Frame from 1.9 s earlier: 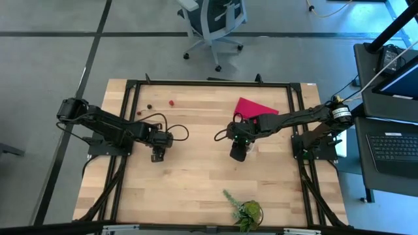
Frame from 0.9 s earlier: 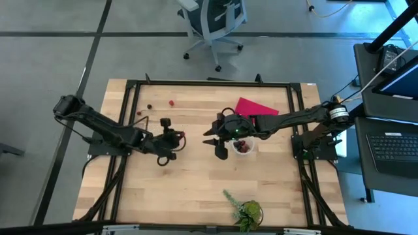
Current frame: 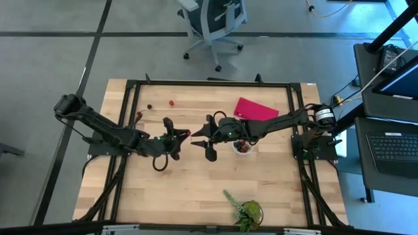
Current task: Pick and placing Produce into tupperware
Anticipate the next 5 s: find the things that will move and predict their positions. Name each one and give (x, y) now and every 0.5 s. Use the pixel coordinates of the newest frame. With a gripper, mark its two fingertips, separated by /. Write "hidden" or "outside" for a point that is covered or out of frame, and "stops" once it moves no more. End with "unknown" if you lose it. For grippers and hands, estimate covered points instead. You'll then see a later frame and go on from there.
robot's right gripper: (191, 143)/(192, 136) (191, 143)/(192, 136) (191, 141)/(191, 136) (191, 141)/(191, 140) (192, 142)/(192, 142) (193, 143)/(193, 143) (192, 145)/(192, 141) (190, 146)/(190, 137) (190, 147)/(190, 144) (191, 147)/(190, 145) (191, 148)/(191, 140)

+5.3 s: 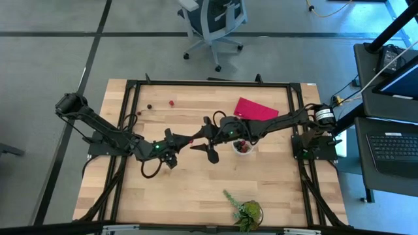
red raspberry: (191, 141) (191, 142) (191, 142) (190, 141) (190, 140) (201, 136) hidden hidden hidden hidden hidden
robot's left gripper: (193, 138)/(193, 140) (193, 138)/(193, 140) (193, 139)/(193, 140) (193, 138)/(193, 139) (192, 136)/(192, 138) (178, 114)/(185, 123) (190, 125)/(193, 135) (180, 122)/(184, 130) stops
robot's right gripper: (191, 148)/(190, 139) (190, 146)/(190, 141) (190, 145)/(190, 142) (190, 144)/(190, 143) (190, 144)/(190, 144) (200, 142)/(200, 142) (239, 138)/(239, 138) (244, 142)/(244, 142) (246, 146)/(246, 146) (245, 146)/(245, 145) (242, 146)/(243, 141)

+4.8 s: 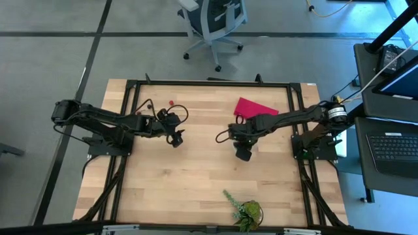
robot's left gripper: (180, 121)/(185, 130) (180, 121)/(185, 129) (178, 107)/(184, 113) (171, 94)/(179, 99) (168, 98)/(176, 102) (169, 100)/(176, 104) (169, 101)/(176, 105) (169, 102)/(175, 105) (172, 102)/(175, 104) (189, 118)/(190, 122) (207, 132)/(208, 136)
robot's right gripper: (244, 146)/(244, 145) (237, 135)/(239, 126) (239, 133)/(240, 125) (237, 133)/(239, 125) (237, 133)/(239, 126) (238, 134)/(239, 126) (238, 134)/(239, 126) (238, 134)/(239, 126) (238, 134)/(239, 126) (238, 133)/(240, 127) (228, 136)/(230, 131)

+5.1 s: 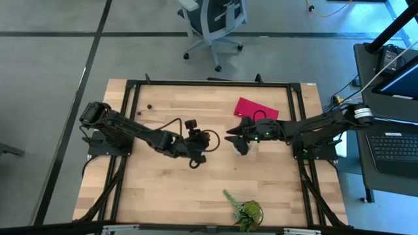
robot's left gripper: (208, 133)/(210, 138) (210, 136)/(211, 140) (210, 136)/(211, 141) (210, 135)/(212, 141) (210, 137)/(211, 143) (210, 141)/(211, 151) (201, 135)/(203, 145) (196, 132)/(199, 142) (196, 132)/(198, 142) (196, 132)/(198, 142) (177, 113)/(183, 122)
robot's right gripper: (226, 138)/(227, 132) (213, 141)/(215, 135) (207, 141)/(209, 134) (206, 141)/(207, 137) (206, 141)/(207, 138) (210, 143)/(211, 140) (221, 144)/(221, 140) (240, 141)/(241, 138) stops

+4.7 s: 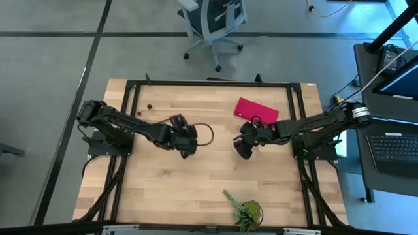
dark blackberry: (150, 106) (150, 106) (150, 106) (150, 106) (150, 106) (150, 106) (150, 106) hidden (199, 117) (206, 128) (208, 131)
robot's left gripper: (189, 127)/(192, 136) (168, 105)/(174, 113) (152, 99)/(160, 103) (146, 103)/(155, 105) (145, 107)/(154, 108) (147, 108)/(154, 109) (150, 108)/(153, 109) (174, 103)/(177, 105) (198, 110)/(199, 114) (208, 126)/(208, 131) (210, 129)/(210, 134)
robot's right gripper: (238, 142)/(240, 138) (236, 141)/(238, 137) (235, 141)/(237, 137) (232, 140)/(234, 136) (232, 140)/(234, 136) (232, 140)/(234, 136) (232, 140)/(234, 136) (231, 140)/(232, 136) (222, 137)/(223, 132) (215, 135)/(216, 131) (211, 142)/(212, 134)

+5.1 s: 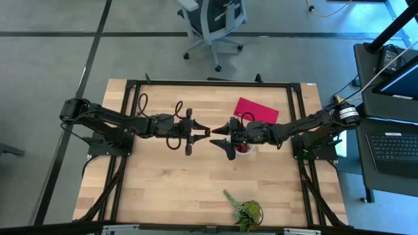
dark blackberry: (208, 132) (208, 132) (208, 133) (208, 133) (208, 134) (208, 135) (208, 137) (227, 136) hidden hidden hidden
robot's left gripper: (210, 130)/(211, 135) (211, 130)/(211, 135) (211, 130)/(211, 135) (211, 131)/(211, 137) (211, 132)/(211, 137) (211, 132)/(211, 138) (211, 131)/(210, 140) (199, 121)/(201, 133) (189, 126)/(192, 137) stops
robot's right gripper: (210, 142)/(212, 133) (209, 142)/(211, 132) (202, 145)/(203, 135) (202, 142)/(203, 138) (203, 141)/(203, 140) (203, 141)/(203, 141) (204, 142)/(204, 142) (219, 143)/(219, 143) (243, 143)/(243, 143) (243, 147)/(243, 147) (242, 148)/(243, 147)

